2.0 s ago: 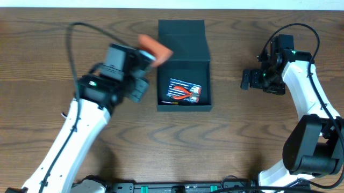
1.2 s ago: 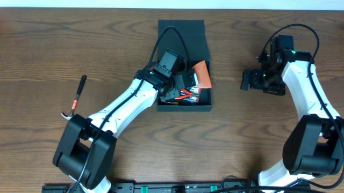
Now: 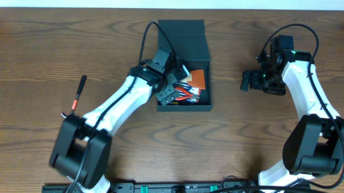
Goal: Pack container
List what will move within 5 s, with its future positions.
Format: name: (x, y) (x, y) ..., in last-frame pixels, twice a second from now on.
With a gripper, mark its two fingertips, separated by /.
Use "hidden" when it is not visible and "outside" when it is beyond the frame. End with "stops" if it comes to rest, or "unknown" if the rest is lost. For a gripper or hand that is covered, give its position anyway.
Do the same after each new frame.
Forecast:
robot's left gripper: (160, 73)/(172, 94) (81, 56)/(113, 68) (54, 72)/(83, 78) (66, 97)/(92, 91) (63, 105)/(87, 94) (67, 124)/(89, 110) (60, 125)/(80, 109) (66, 120)/(85, 104) (63, 120)/(81, 103) (63, 120)/(79, 105) (66, 117)/(75, 108)
robot's right gripper: (242, 87)/(267, 91) (242, 87)/(267, 90) (242, 86)/(267, 89) (242, 83)/(267, 86) (242, 85)/(267, 87) (242, 87)/(267, 89) (243, 89)/(268, 91) (242, 91)/(268, 93) (242, 93)/(268, 95) stops

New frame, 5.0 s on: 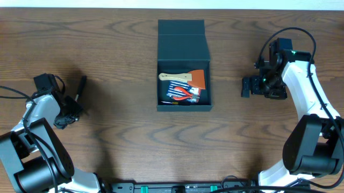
small claw hammer: (76, 100) (75, 99) (80, 98) (84, 94) (105, 75) (142, 56) (187, 74) (189, 78) (188, 77) (185, 82) (183, 86)
robot's left gripper: (66, 117)/(75, 108) (68, 115)/(73, 110) (70, 112)/(72, 110) (71, 115)/(74, 113) (74, 97)/(76, 95) (124, 60)/(127, 61) (162, 71)/(164, 72) (165, 73)/(167, 74) (165, 69)/(167, 71) (164, 76)/(166, 77) (160, 74)/(172, 83)

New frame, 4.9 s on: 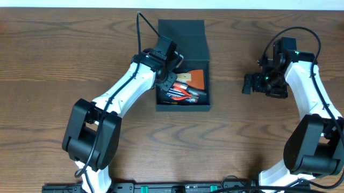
small claw hammer: (183, 87) (181, 80) stops
robot's left gripper: (161, 75)/(171, 82) (160, 74)/(173, 84) (158, 66)/(172, 77) (134, 44)/(134, 45) (129, 22)/(129, 22) (133, 23)/(133, 23) (133, 31)/(133, 31) (137, 35)/(137, 35) (141, 38)/(141, 38) (145, 44)/(145, 43) (150, 48)/(150, 48)
robot's right gripper: (243, 91)/(268, 95) (243, 91)/(268, 95) (241, 82)/(261, 84) (245, 37)/(245, 37) (229, 25)/(229, 25) (222, 19)/(222, 19) (221, 30)/(221, 30) (221, 43)/(221, 43) (216, 46)/(216, 46) (210, 47)/(210, 47) (209, 48)/(209, 48)

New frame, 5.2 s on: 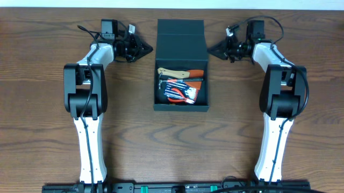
orange scraper with wooden handle: (182, 77) (182, 77) (182, 77) (182, 77) (182, 76) (181, 73) (180, 71) stops
dark box with hinged lid: (181, 66) (181, 66) (181, 65) (181, 64) (182, 64) (180, 63) (178, 62) (178, 62) (178, 62) (177, 61) (176, 59)
robot's left gripper: (150, 48)/(150, 48) (155, 49)/(155, 49) (157, 49)/(157, 49) (157, 43)/(157, 43) (156, 37)/(157, 37) (158, 33)/(158, 33) (153, 41)/(153, 40) (143, 40)/(143, 39) (146, 42)/(146, 42) (148, 46)/(148, 45) (152, 41)/(152, 41)
robot's right gripper: (208, 50)/(208, 50) (201, 51)/(201, 51) (200, 51)/(200, 51) (200, 52)/(200, 52) (201, 54)/(201, 54) (202, 51)/(202, 51) (207, 57)/(207, 57) (208, 54)/(208, 54) (202, 49)/(202, 49) (199, 47)/(199, 47) (194, 44)/(194, 44)

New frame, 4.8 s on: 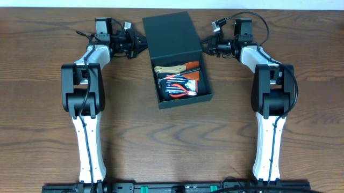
orange scraper with wooden handle: (178, 70) (178, 70) (179, 72) (180, 77) (181, 77) (181, 77) (181, 77) (181, 76) (180, 75) (180, 75) (178, 73)
dark box with hinged lid: (176, 61) (176, 55) (176, 54) (181, 55) (181, 55) (181, 55) (181, 59) (180, 65) (180, 65) (180, 64) (176, 59)
red-handled pliers: (182, 91) (182, 91) (182, 94) (179, 97) (179, 98) (179, 98) (179, 97) (180, 96) stops
blue and white tool pack: (182, 86) (182, 86) (181, 88) (180, 92) (180, 93) (180, 93) (180, 92) (181, 91) (180, 90) stops
small black and yellow screwdriver: (176, 100) (176, 100) (175, 102) (172, 105) (171, 106) (171, 106) (172, 105) (173, 104) stops
robot's left gripper: (151, 42)/(151, 42) (153, 34)/(153, 34) (159, 35)/(159, 35) (163, 29)/(163, 29) (167, 33)/(167, 32) (165, 31)/(165, 30) (150, 34)/(150, 34) (145, 36)/(146, 36) (146, 45)/(146, 45) (151, 45)/(151, 45) (153, 46)/(153, 46)
robot's right gripper: (195, 45)/(195, 45) (193, 44)/(193, 44) (193, 46)/(193, 46) (200, 58)/(200, 58) (205, 54)/(205, 54) (205, 57)/(205, 57) (205, 57)/(205, 57) (207, 56)/(207, 56) (207, 52)/(207, 52) (198, 52)/(198, 52) (195, 47)/(195, 47)

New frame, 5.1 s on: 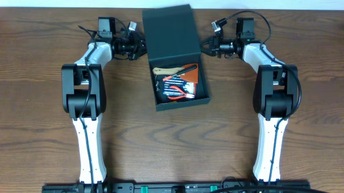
dark box with hinged lid: (175, 58) (175, 57) (181, 55) (182, 68) (179, 89) stops
robot's left gripper: (154, 46)/(154, 46) (157, 43)/(157, 43) (160, 42)/(160, 41) (161, 45)/(161, 45) (158, 53)/(158, 53) (145, 54)/(145, 54) (116, 51)/(117, 51) (118, 54)/(118, 54) (122, 61)/(123, 62) (121, 83)/(121, 83) (123, 89)/(123, 89)
robot's right gripper: (195, 46)/(195, 46) (195, 46)/(195, 46) (195, 46)/(195, 46) (194, 48)/(194, 48) (198, 68)/(198, 68) (221, 55)/(221, 55) (224, 37)/(224, 37) (193, 55)/(193, 55) (192, 80)/(192, 80) (191, 90)/(191, 90) (191, 90)/(191, 90)

